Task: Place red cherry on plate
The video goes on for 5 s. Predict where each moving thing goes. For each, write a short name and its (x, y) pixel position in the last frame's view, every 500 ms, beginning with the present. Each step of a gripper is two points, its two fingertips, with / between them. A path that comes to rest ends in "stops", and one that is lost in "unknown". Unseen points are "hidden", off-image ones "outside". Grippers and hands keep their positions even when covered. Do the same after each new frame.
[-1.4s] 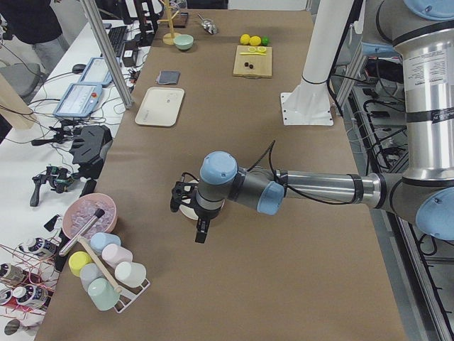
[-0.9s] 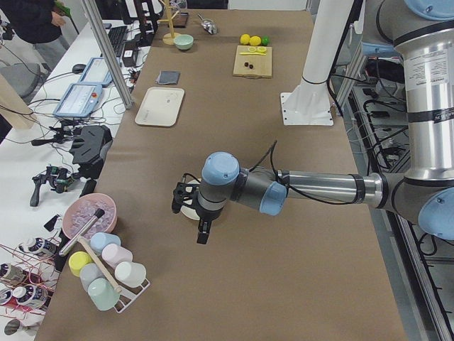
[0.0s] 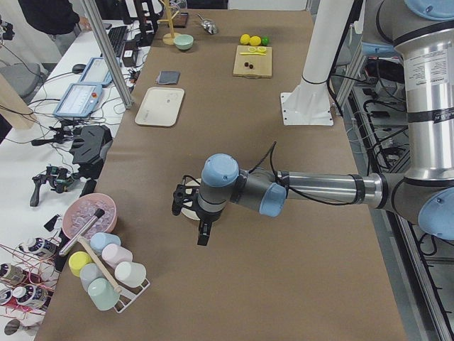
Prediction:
robot's left gripper: (201, 242)/(205, 217) (202, 244)/(205, 219) (202, 243)/(205, 218) (202, 244)/(206, 219) (202, 245)/(206, 220) (203, 246)/(206, 221) (203, 245)/(206, 220) (202, 231)/(207, 206) (193, 227)/(201, 204) (187, 225)/(195, 204) (192, 225)/(201, 206)

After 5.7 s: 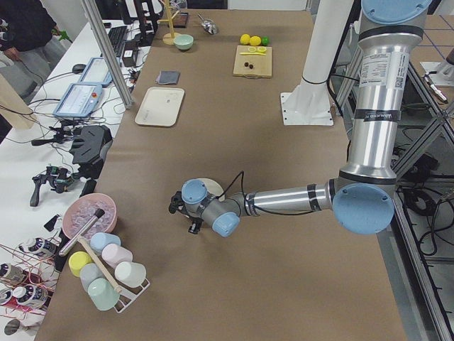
round cream plate: (202, 199) (198, 186) (193, 173) (195, 154) (206, 126) (216, 102) (227, 102) (234, 103) stops
robot's left gripper: (198, 230)/(203, 219) (200, 219)/(200, 218) (189, 205)/(190, 204) (181, 169)/(181, 168) (200, 127)/(200, 126) (219, 115)/(219, 114) (228, 115)/(228, 114) (235, 117)/(235, 116) (224, 122)/(223, 111) (200, 126)/(202, 110) (181, 140)/(186, 124)
robot's right gripper: outside outside outside outside outside outside outside outside outside (225, 2)/outside (223, 14)/(228, 10)

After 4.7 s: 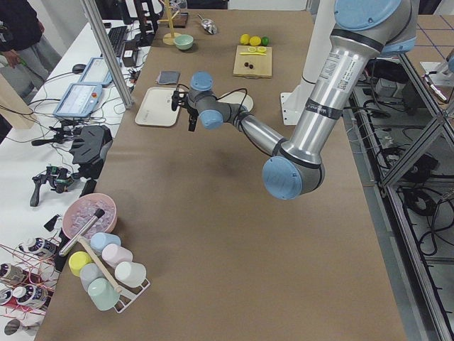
dark red cherry: (246, 64) (246, 64) (246, 64) (246, 64) (246, 64) (246, 64) (242, 64) (233, 65) (229, 69) (232, 83) (236, 97)
dark red cherry: (251, 66) (251, 66) (251, 66) (251, 66) (251, 66) (251, 66) (246, 66) (238, 67) (234, 71) (237, 86) (240, 100)
robot's left gripper: (192, 130)/(194, 114) (177, 150)/(182, 134) (175, 165)/(183, 149) (175, 165)/(183, 149) (174, 165)/(183, 149) (174, 164)/(182, 148) (173, 163)/(182, 147) (172, 165)/(180, 148) (169, 180)/(179, 163) (167, 191)/(178, 173) (167, 193)/(178, 175)
robot's right gripper: (224, 5)/(227, 1) (223, 26)/(228, 22) (234, 50)/(239, 45) (242, 60)/(248, 54) (244, 65)/(250, 58) (247, 67)/(251, 61) (249, 64)/(249, 64) (241, 58)/(241, 58) (231, 70)/(231, 70) (235, 91)/(235, 91) (239, 99)/(239, 98)

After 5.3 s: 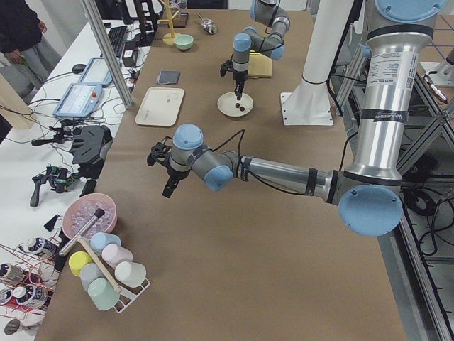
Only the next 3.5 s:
robot's left gripper: (168, 195)/(178, 177) (168, 198)/(178, 179) (163, 213)/(176, 193) (169, 227)/(181, 205) (176, 230)/(187, 208) (176, 235)/(186, 212) (178, 243)/(188, 219) (181, 247)/(190, 223)
robot's right gripper: (238, 101)/(239, 99) (229, 90)/(232, 82) (221, 54)/(222, 45) (219, 24)/(219, 17) (221, 8)/(220, 2) (224, 3)/outside stops

